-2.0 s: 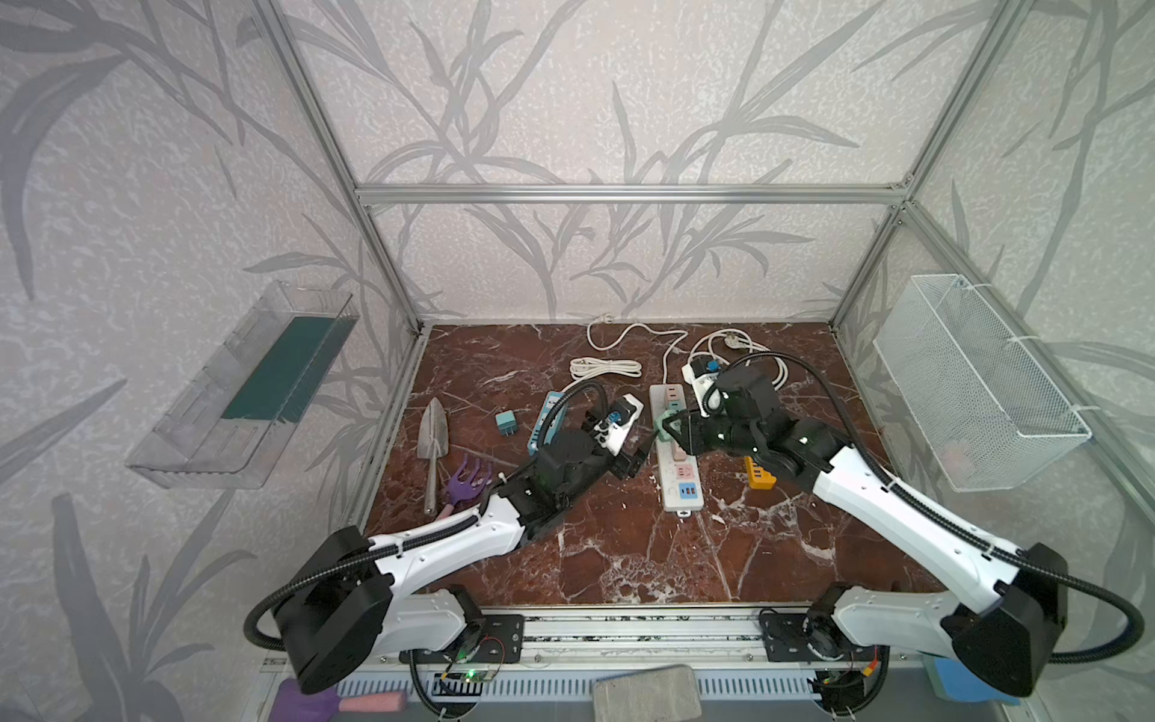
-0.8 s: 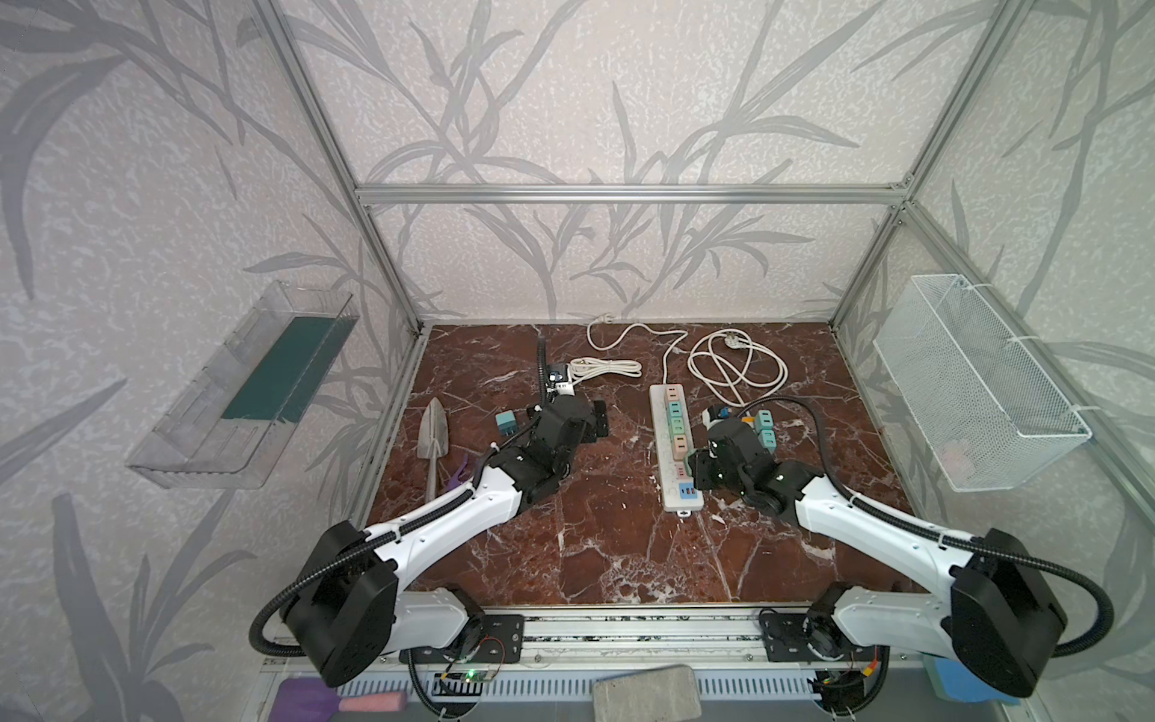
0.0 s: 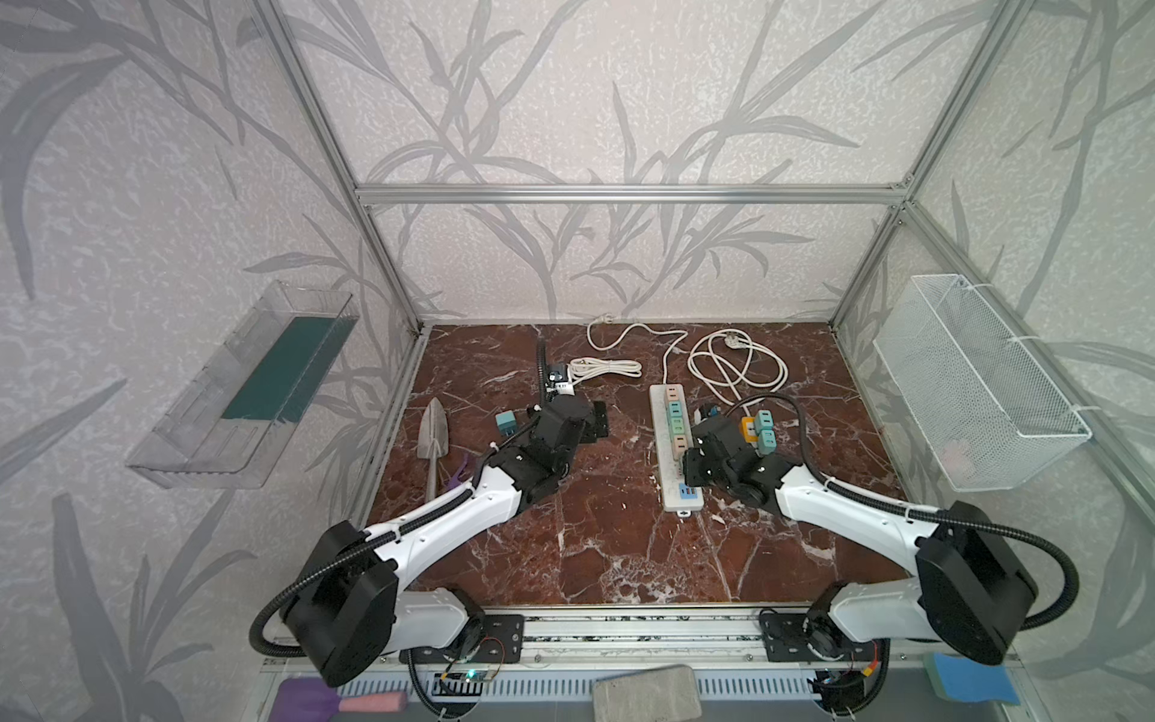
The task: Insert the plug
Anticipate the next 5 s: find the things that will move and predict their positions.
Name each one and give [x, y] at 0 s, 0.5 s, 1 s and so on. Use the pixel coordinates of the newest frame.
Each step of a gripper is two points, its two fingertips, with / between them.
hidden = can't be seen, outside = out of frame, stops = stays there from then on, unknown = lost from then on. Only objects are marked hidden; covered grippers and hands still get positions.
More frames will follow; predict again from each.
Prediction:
white power strip: [675, 448] [675, 448] [675, 448] [678, 432] [680, 422] stops
blue power strip: hidden hidden hidden hidden hidden hidden [550, 426] [549, 426] [549, 426] [573, 446] [597, 466]
robot's left gripper: [555, 401]/[599, 399] [554, 401]/[598, 398] [553, 401]/[597, 398] [550, 400]/[594, 396] [546, 399]/[589, 394] [540, 395]/[584, 389] [530, 391]/[575, 387] [528, 401]/[566, 399] [538, 426]/[568, 428] [560, 446]/[579, 444] [588, 474]/[612, 468]
robot's right gripper: [686, 460]/[696, 459] [682, 462]/[693, 461] [677, 464]/[688, 464] [671, 450]/[681, 450] [677, 447]/[702, 447] [665, 429]/[706, 425] [668, 468]/[709, 464] [685, 460]/[727, 458] [696, 440]/[741, 440] [702, 445]/[747, 445] [705, 444]/[750, 443]

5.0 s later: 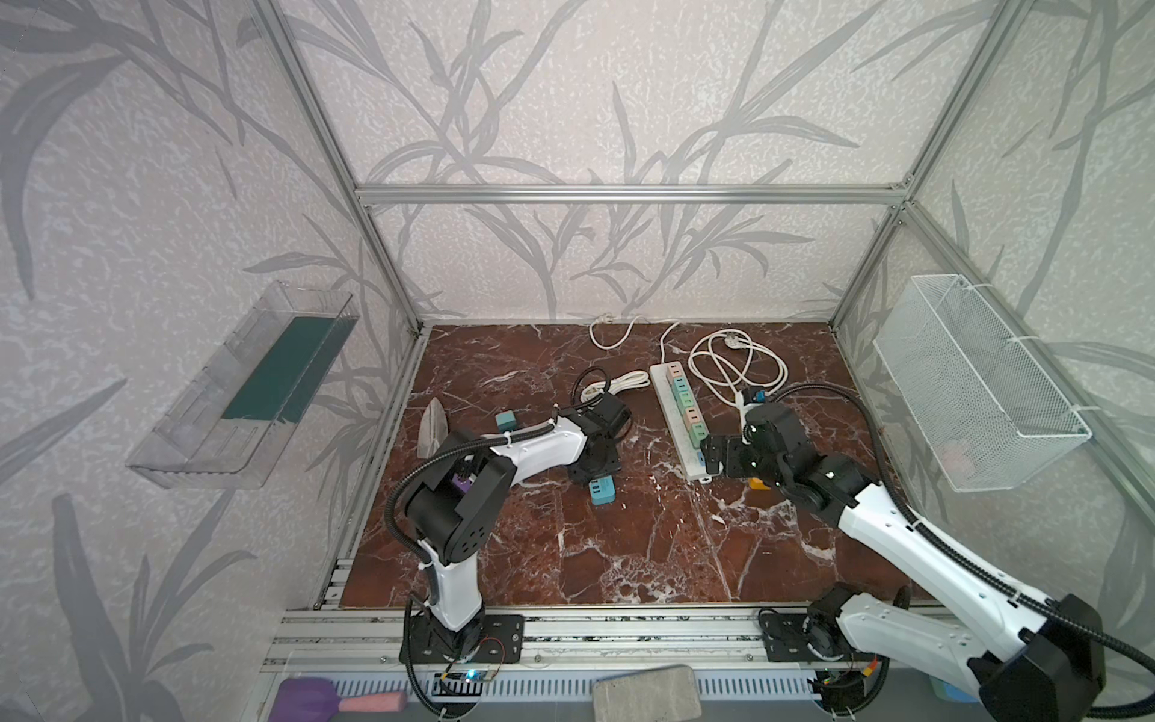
teal plug: [505, 421] hidden hidden [506, 421] [516, 421] [558, 408] [600, 394] [633, 424] [648, 444] [653, 449] [659, 453]
robot's left gripper: [588, 474]/[612, 468] [581, 455]/[619, 451] [509, 406]/[551, 391] [486, 421]/[517, 408] [498, 434]/[520, 427] [506, 430]/[521, 426] [587, 388]/[603, 391] [637, 429]/[648, 444] [644, 435]/[654, 452] [639, 433]/[652, 454] [581, 378]/[627, 404]
robot's right gripper: [705, 444]/[750, 443] [706, 448]/[751, 446] [696, 453]/[730, 451] [690, 454]/[724, 450] [687, 453]/[720, 450] [687, 452]/[720, 449] [696, 443]/[725, 439] [676, 428]/[692, 424] [651, 436]/[667, 431] [642, 439]/[649, 437] [666, 419]/[675, 417]

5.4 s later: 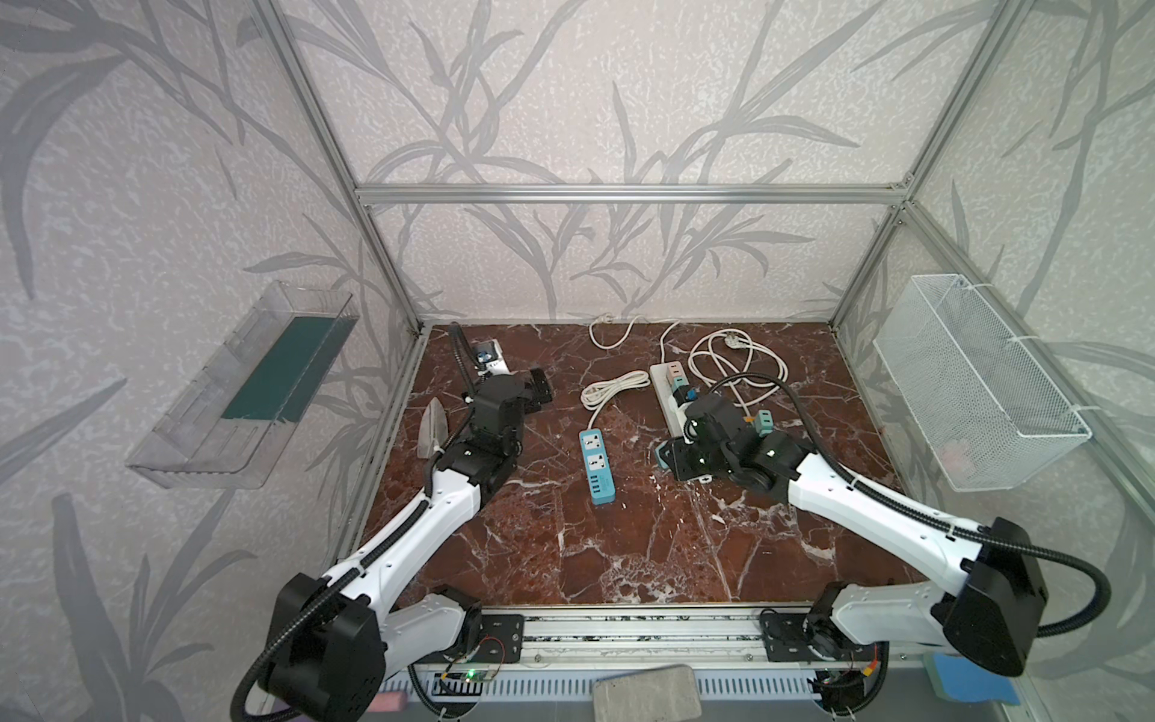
teal plug: [664, 457] hidden hidden hidden hidden hidden hidden hidden hidden [599, 455] [599, 455]
robot's left gripper: [491, 377]/[537, 365] [490, 398]/[523, 376] [494, 396]/[518, 375] [499, 391]/[521, 369] [500, 391]/[521, 369] [500, 391]/[521, 368] [502, 390]/[521, 368] [502, 390]/[521, 368] stops
robot's right gripper: [663, 453]/[673, 451] [623, 463]/[632, 460] [603, 447]/[613, 443] [602, 453]/[612, 450] [601, 451]/[611, 449] [602, 454]/[612, 451] [598, 453]/[608, 451] [597, 453]/[607, 450] [590, 460]/[612, 454] [606, 440]/[637, 431] [740, 431]/[740, 431]

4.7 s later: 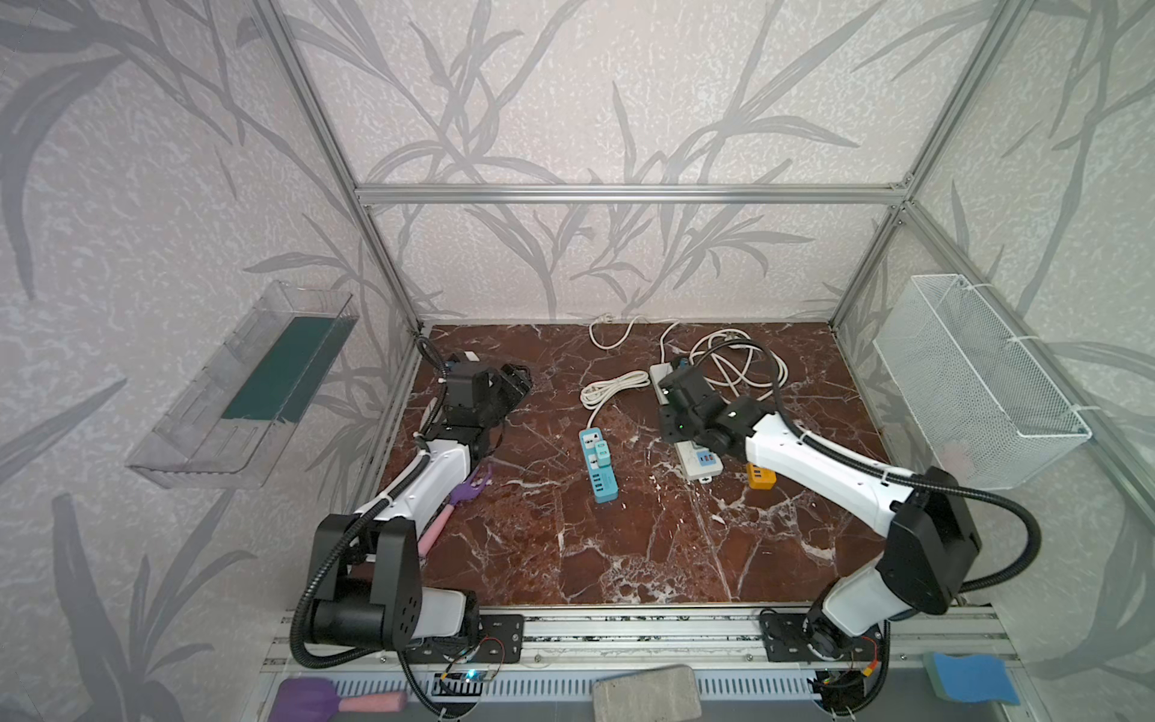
white power strip: [684, 421] [684, 421] [680, 422] [661, 421] stops
orange power strip: [756, 453] [756, 453] [756, 453] [756, 453] [755, 453] [744, 450] [717, 443] [698, 439] stops
green plug: hidden [698, 435] [688, 437] [662, 437] stops
robot's left gripper: [508, 390]/[526, 369] [513, 390]/[530, 369] [515, 388]/[532, 367] [517, 387]/[534, 367] [532, 388]/[549, 370] [536, 389]/[554, 371] [537, 387]/[555, 371] [533, 385]/[553, 370] [487, 383]/[531, 370] [444, 428]/[492, 416] [441, 425]/[485, 416]
robot's right gripper: [666, 417]/[686, 414] [734, 444]/[734, 444] [706, 461]/[706, 461] [688, 452]/[688, 452] [791, 449]/[796, 452] [758, 466]/[761, 468] [736, 434]/[742, 438] [725, 424]/[734, 428] [759, 385]/[804, 395] [744, 408]/[787, 407] [742, 396]/[782, 394]

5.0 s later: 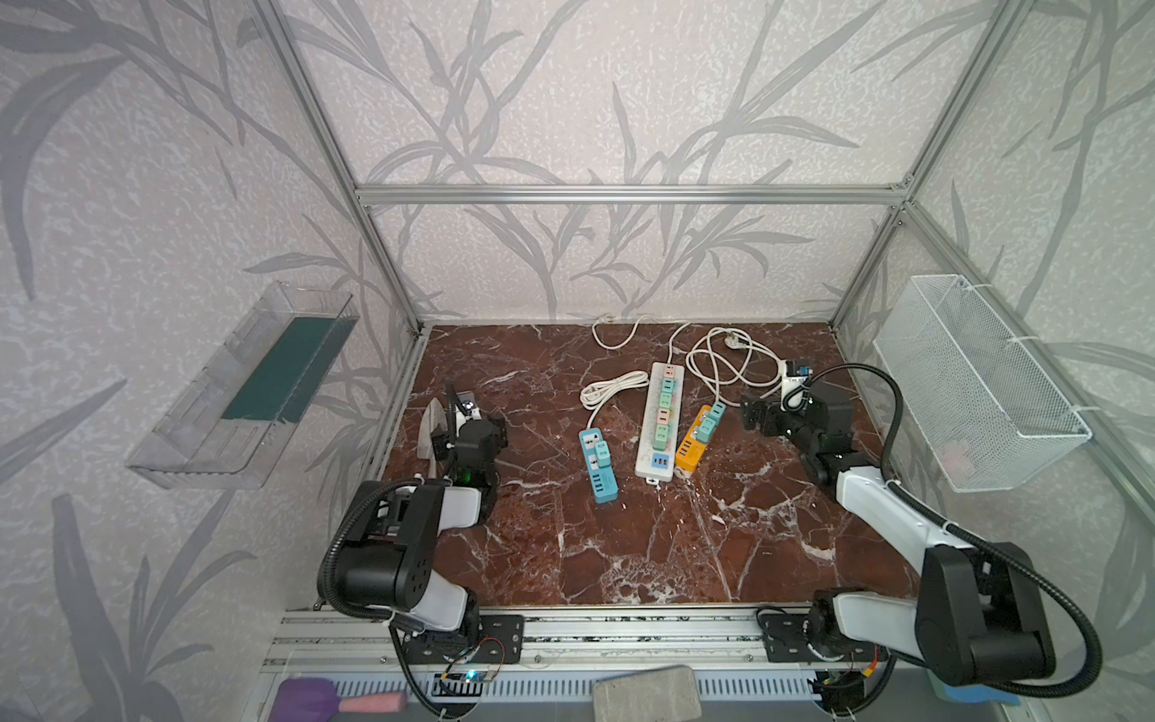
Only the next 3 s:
robot's right gripper: [742, 396]/[782, 394] [741, 410]/[780, 404] [735, 446]/[773, 438] [743, 416]/[784, 412] [736, 422]/[775, 415] stops

